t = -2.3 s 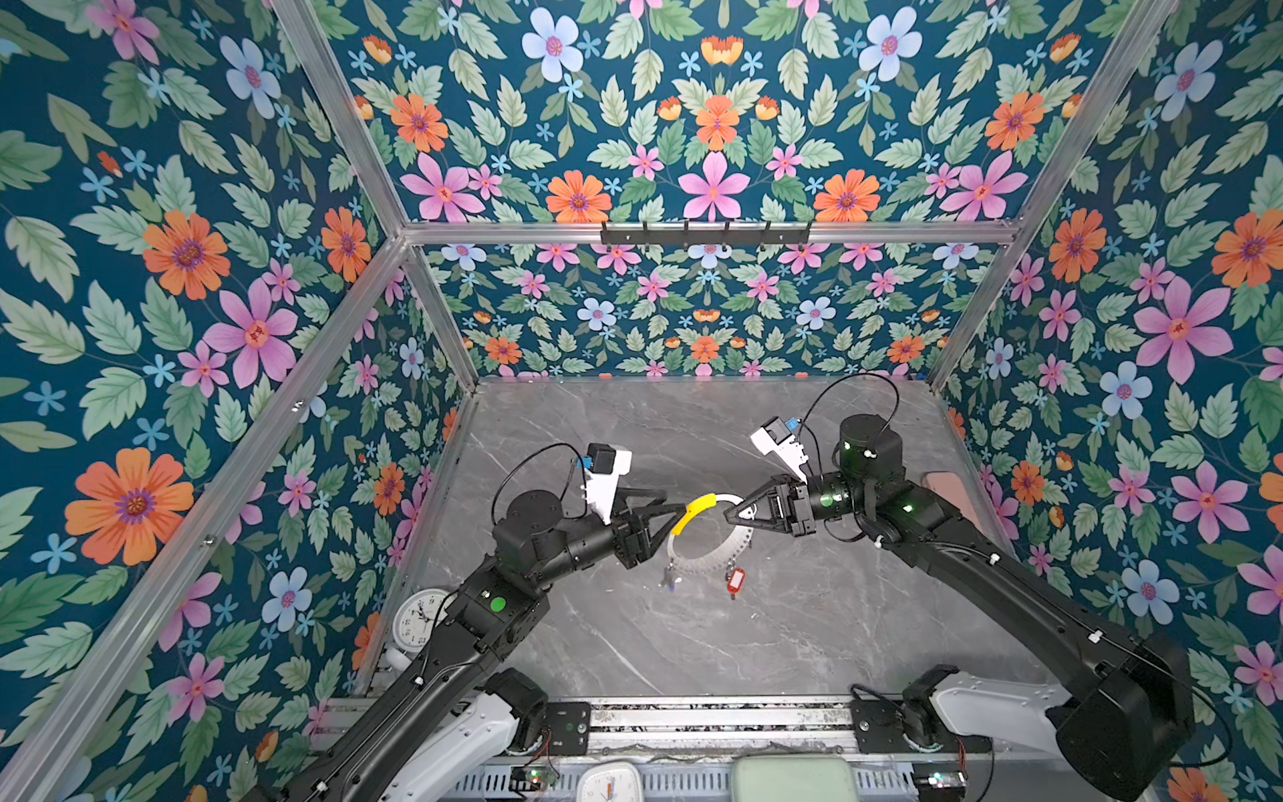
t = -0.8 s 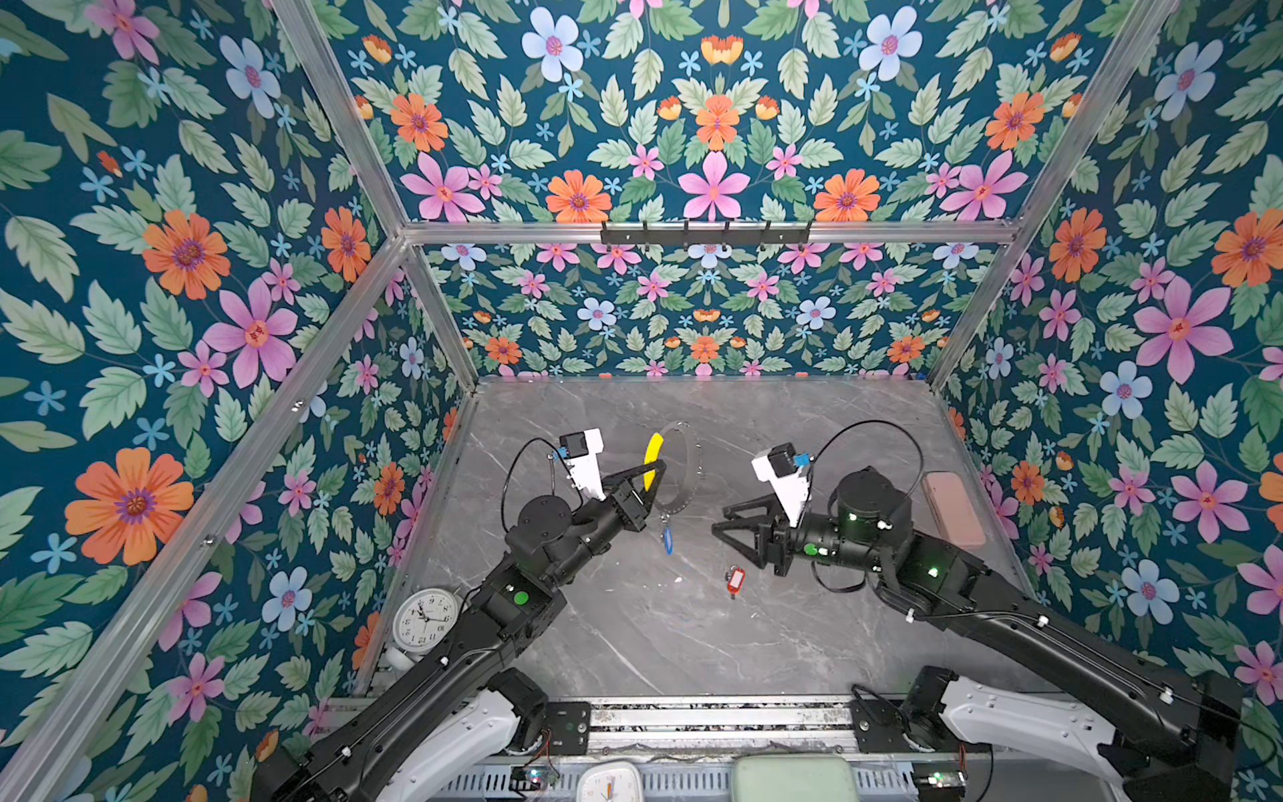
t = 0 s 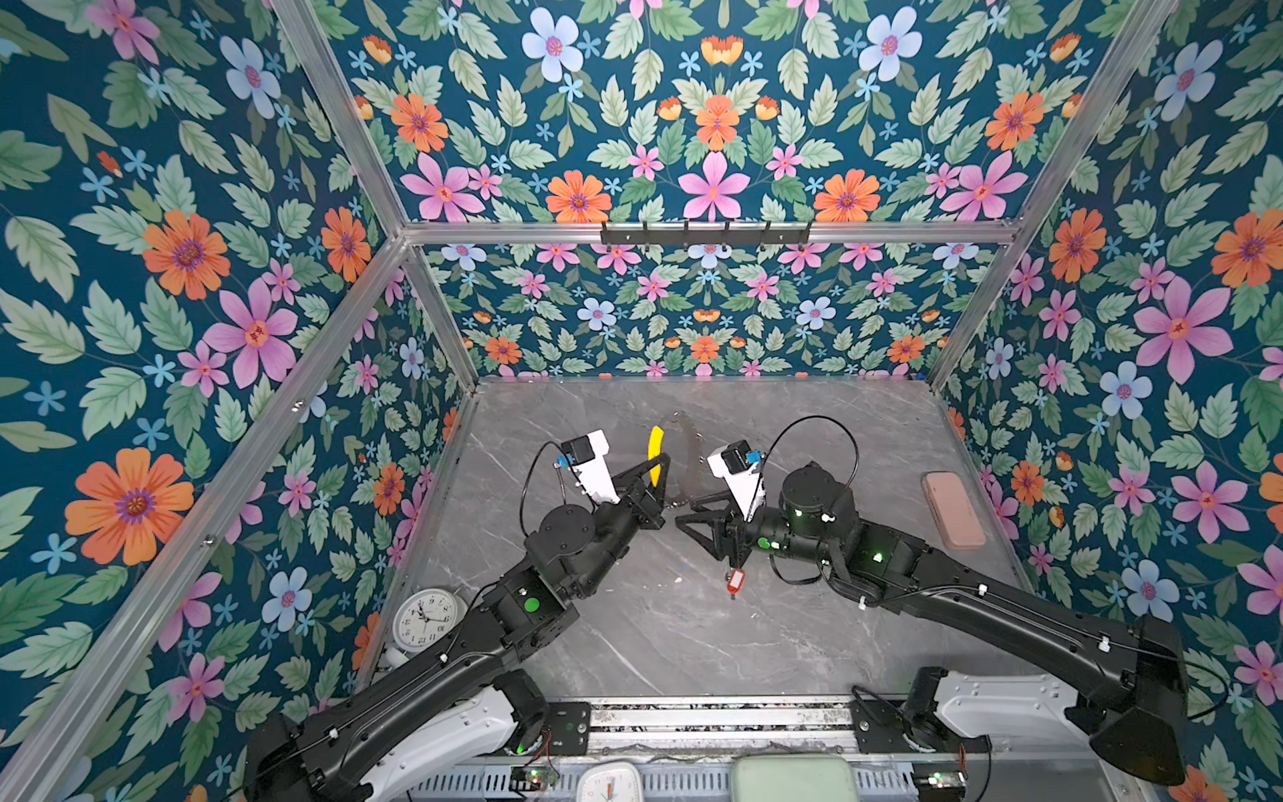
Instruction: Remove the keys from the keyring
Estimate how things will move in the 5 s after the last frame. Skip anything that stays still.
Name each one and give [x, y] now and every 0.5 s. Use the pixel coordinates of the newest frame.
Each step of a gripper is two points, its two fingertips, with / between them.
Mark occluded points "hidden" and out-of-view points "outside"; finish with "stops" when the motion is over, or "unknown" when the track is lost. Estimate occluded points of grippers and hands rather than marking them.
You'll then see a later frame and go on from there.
large metal keyring with yellow grip: [678, 459] [673, 458] [670, 457] [665, 459] [662, 469] [678, 467] [680, 509] [692, 535] [699, 555] [708, 567] [723, 571]
key with blue head: [676, 519] [679, 527] [674, 527] [676, 530] [686, 517] [704, 502] [710, 529] [728, 565] [723, 557] stops
robot's left gripper: [665, 457]/[667, 457] [662, 457]/[664, 457] [660, 457]/[662, 457] [657, 458]/[659, 457] [654, 462]/[662, 460] [650, 486]/[665, 485] [654, 504]/[675, 518] [696, 542]/[707, 562] [662, 527]/[676, 547] [650, 504]/[668, 516] [676, 520]/[691, 540]
robot's right gripper: [678, 521]/[691, 506] [675, 516]/[683, 509] [671, 514]/[673, 511] [676, 513]/[676, 512] [683, 507]/[683, 507] [704, 484]/[704, 483] [710, 515]/[710, 515] [725, 543]/[725, 542] [725, 537]/[725, 536] [729, 545]/[730, 544] [737, 540]/[737, 539]

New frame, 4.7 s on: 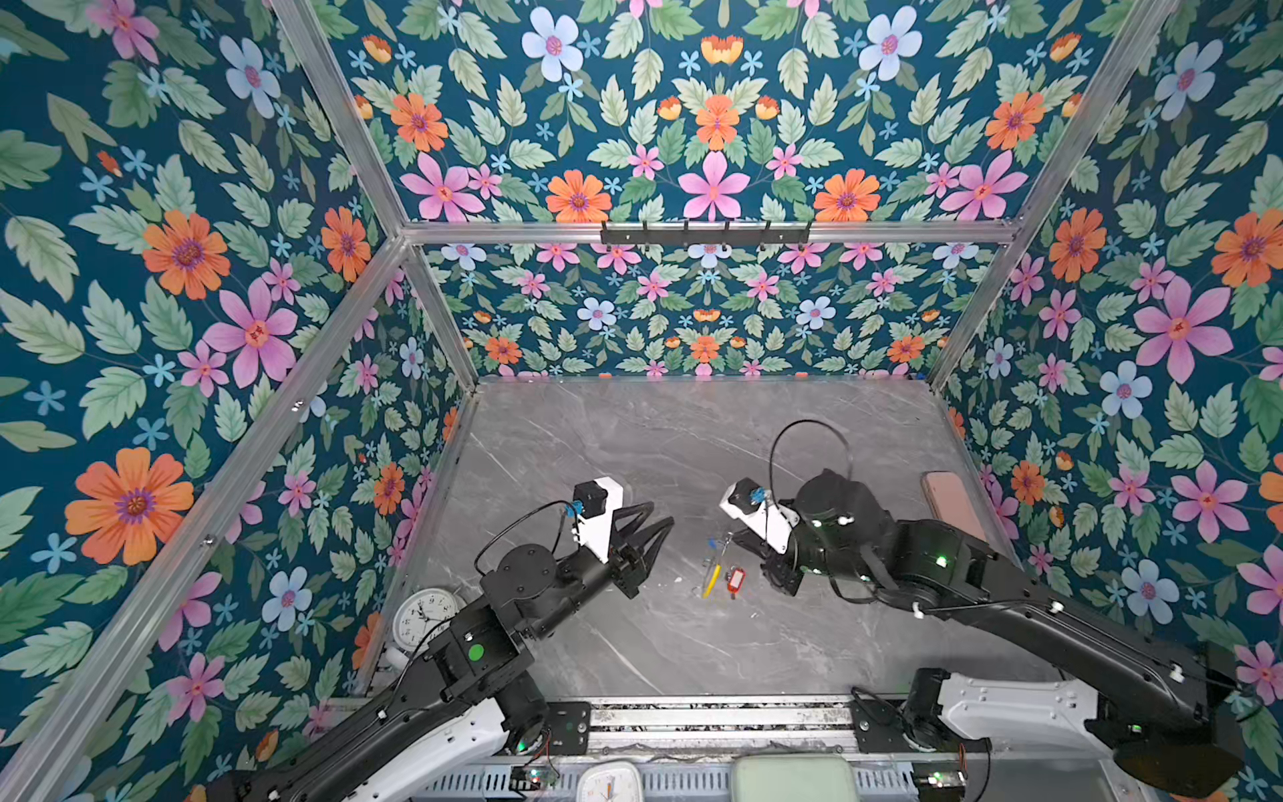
robot's left gripper: [657, 508]/[675, 522] [688, 525]/[699, 545] [701, 533]/[709, 550] [709, 535]/[714, 547] [715, 539]/[716, 542] [717, 539]/[717, 539] [711, 529]/[712, 530] [704, 534]/[704, 535] [700, 532]/[700, 532] [679, 519]/[688, 540] [703, 530]/[711, 545]
robot's right gripper: [737, 539]/[737, 538] [734, 538]/[734, 537] [725, 541]/[725, 541] [723, 538]/[723, 538] [722, 538]/[722, 538] [722, 539]/[722, 537] [742, 536]/[748, 512] [718, 536]/[716, 514] [707, 533]/[706, 531] [714, 526]/[714, 526] [720, 548]/[720, 547]

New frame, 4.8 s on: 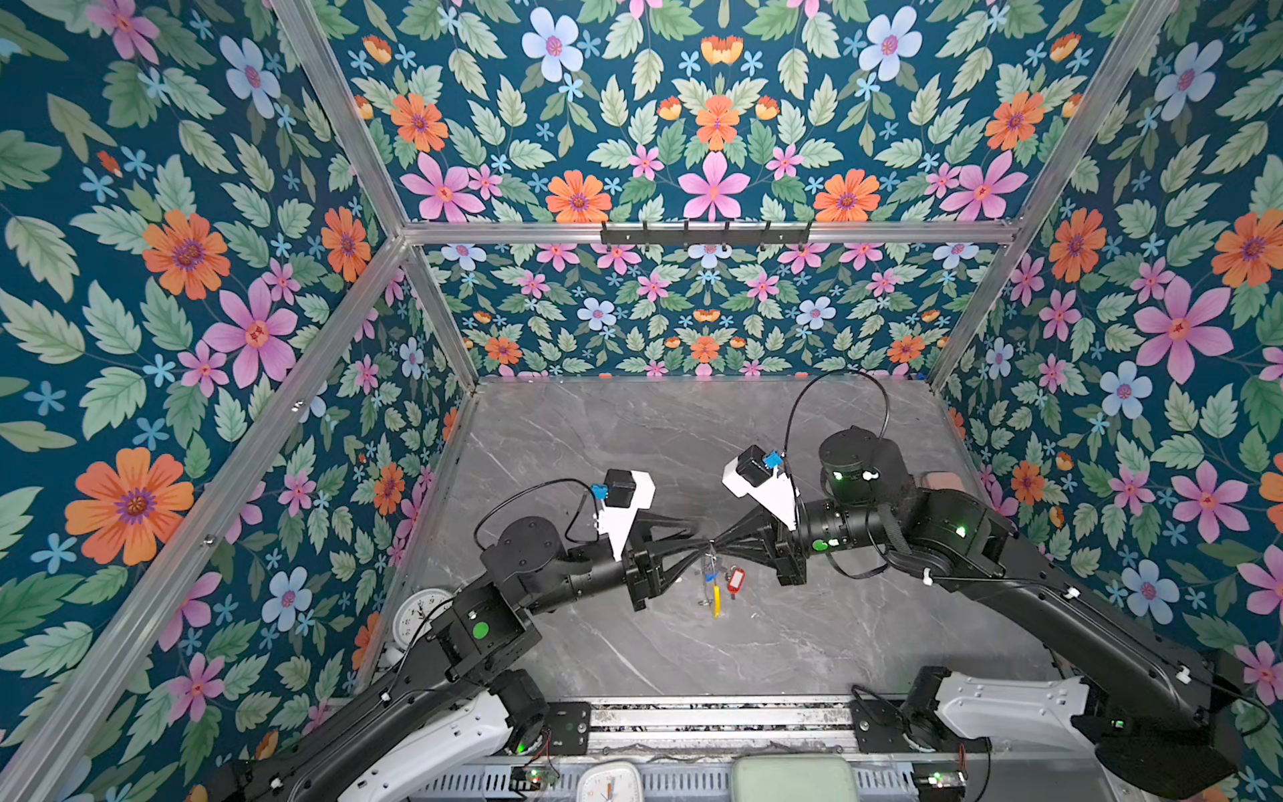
key with blue head: [710, 571] [718, 569] [719, 570] [711, 556] [703, 546] [705, 543] [716, 555] [722, 568] [723, 573] [716, 564] [720, 551]
robot's left gripper: [700, 526]/[709, 543] [708, 539]/[714, 551] [715, 550]/[715, 550] [708, 539]/[708, 539] [695, 520]/[695, 521] [692, 515]/[692, 517] [685, 511]/[693, 530] [710, 535]/[716, 549] [717, 543]/[720, 551] [708, 531]/[713, 541] [684, 517]/[694, 529]
robot's right gripper: [716, 545]/[716, 545] [723, 548]/[723, 547] [722, 550]/[722, 550] [732, 541]/[739, 518] [708, 521]/[710, 508] [703, 517]/[703, 516] [715, 528]/[715, 528] [722, 544]/[722, 544] [726, 550]/[726, 549] [716, 548]/[717, 547] [724, 520]/[725, 519]

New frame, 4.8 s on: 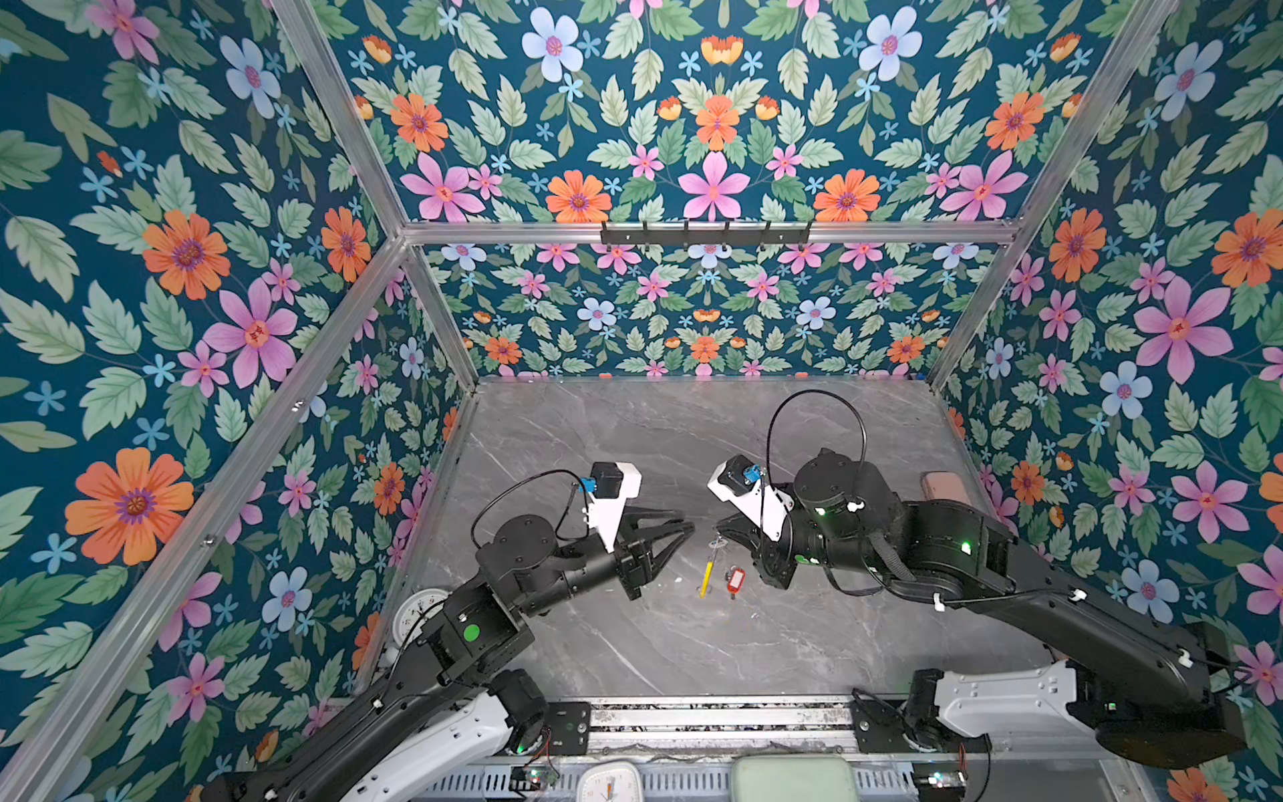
large metal keyring with yellow grip: [712, 567] [721, 567] [722, 580] [724, 606] [731, 603] [729, 598] [718, 583] [700, 565] [697, 565] [710, 574] [724, 584]
key with blue head: [716, 549] [727, 555] [733, 567] [726, 588] [722, 585] [720, 580] [716, 566] [708, 546] [701, 543] [706, 551] [717, 563]
robot's left gripper: [686, 516]/[695, 528] [694, 522]/[703, 535] [707, 536]/[714, 552] [717, 551]/[721, 564] [718, 554]/[721, 567] [720, 563]/[720, 564] [711, 540]/[711, 540] [699, 522]/[699, 522] [696, 518]/[696, 518] [683, 512]/[688, 530] [711, 536]/[715, 549]
robot's right gripper: [721, 527]/[722, 527] [723, 520]/[724, 520] [733, 551]/[733, 551] [727, 571]/[727, 570] [724, 565]/[724, 564] [722, 560]/[722, 559] [730, 539]/[733, 517] [711, 523]/[712, 510] [705, 522]/[705, 517] [717, 518]/[717, 517] [724, 550]/[724, 549]

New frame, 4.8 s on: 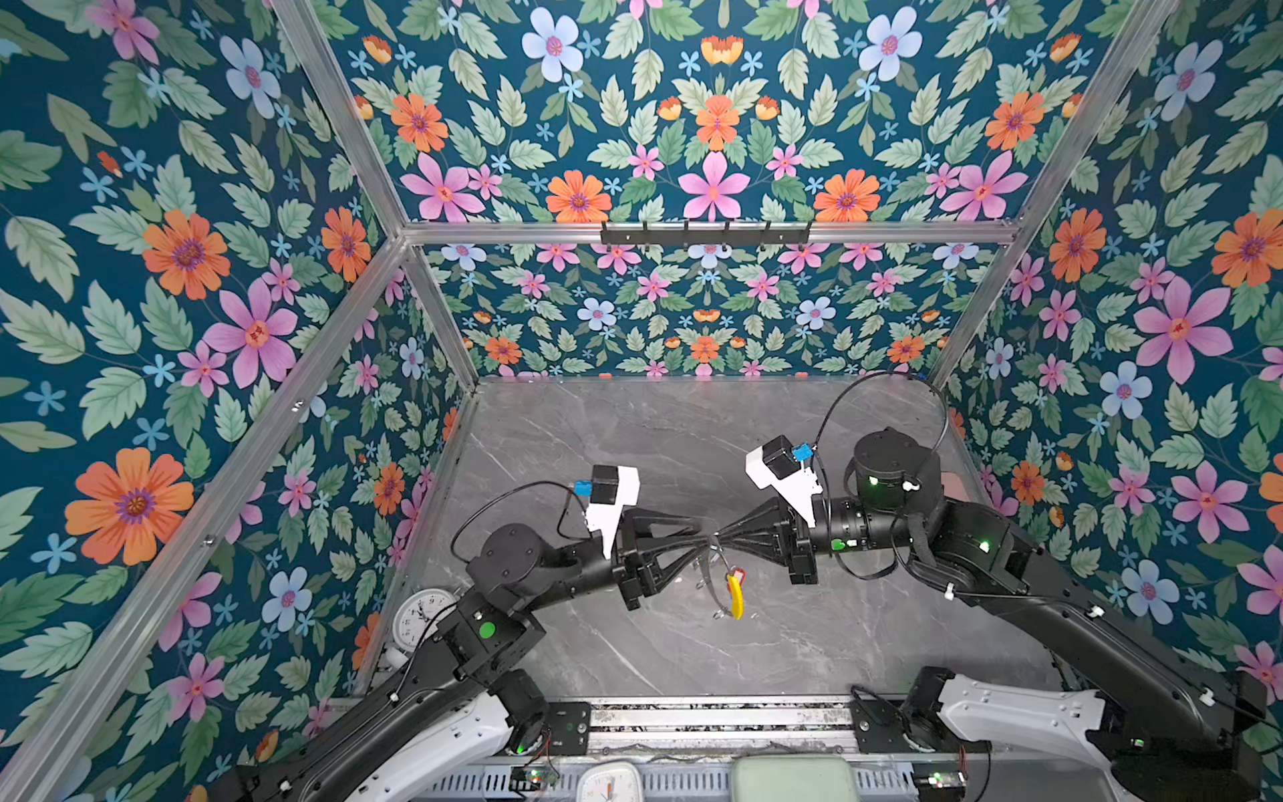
large metal keyring with yellow grip: [722, 581] [728, 587] [734, 593] [723, 586] [712, 555] [711, 541] [709, 531] [704, 531] [697, 538] [691, 547] [688, 557]
key with blue head: [716, 559] [720, 568] [724, 577] [716, 567] [700, 533] [700, 519] [699, 512] [695, 515] [693, 522] [690, 532] [687, 544]
robot's left gripper: [702, 523]/[707, 540] [713, 549]/[717, 560] [721, 557]/[723, 564] [720, 557]/[720, 557] [693, 518]/[694, 518] [695, 508]/[695, 508] [693, 503]/[693, 503] [688, 498]/[688, 498] [686, 497]/[686, 498] [682, 517]/[682, 517] [685, 529]/[685, 530]
robot's right gripper: [720, 538]/[720, 537] [727, 557]/[727, 556] [726, 557]/[726, 556] [723, 557]/[724, 544] [716, 562]/[727, 528] [704, 537]/[718, 511] [705, 522]/[706, 520] [701, 525]/[702, 523] [691, 527]/[692, 525] [719, 556]/[726, 523] [705, 527]/[705, 506]

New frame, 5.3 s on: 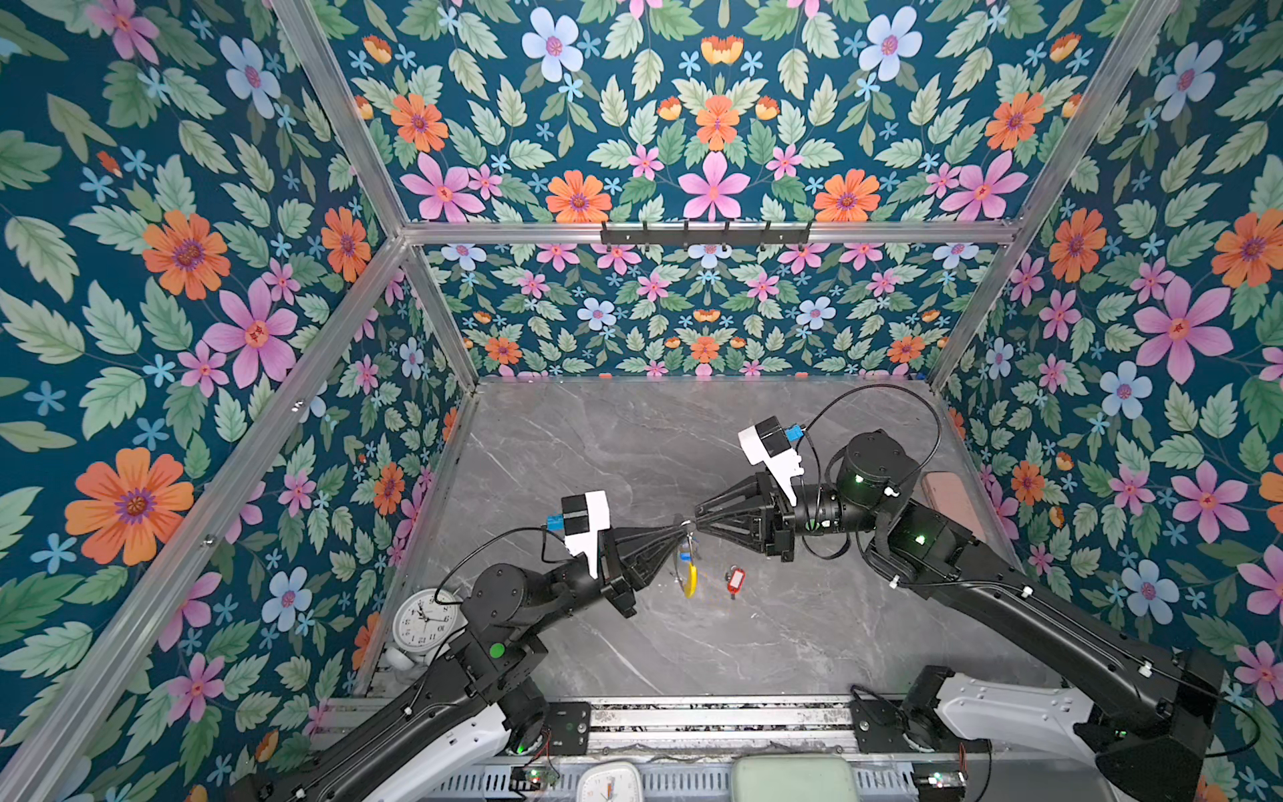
large metal keyring with yellow grip: [686, 563] [682, 563] [691, 568] [706, 583] [716, 594] [717, 597] [712, 597] [707, 588] [702, 579] [698, 573] [693, 572]
key with blue head: [686, 551] [687, 548] [694, 547] [709, 559] [717, 569] [717, 572] [716, 573] [709, 567] [702, 560] [696, 556] [691, 557]
robot's left gripper: [684, 529]/[684, 529] [684, 527]/[684, 527] [676, 516]/[684, 535] [694, 529]/[699, 543] [714, 548]/[716, 556] [713, 549]/[716, 558] [717, 555]/[717, 557] [709, 553]/[709, 554] [693, 536]/[693, 536] stops
robot's right gripper: [698, 522]/[697, 512] [692, 524]/[691, 519] [696, 522]/[696, 521] [715, 535]/[715, 535] [720, 546]/[720, 546] [721, 550]/[721, 550] [719, 551]/[719, 550] [724, 552]/[725, 525] [709, 566]/[711, 536] [695, 557]/[695, 543] [689, 552]/[689, 551]

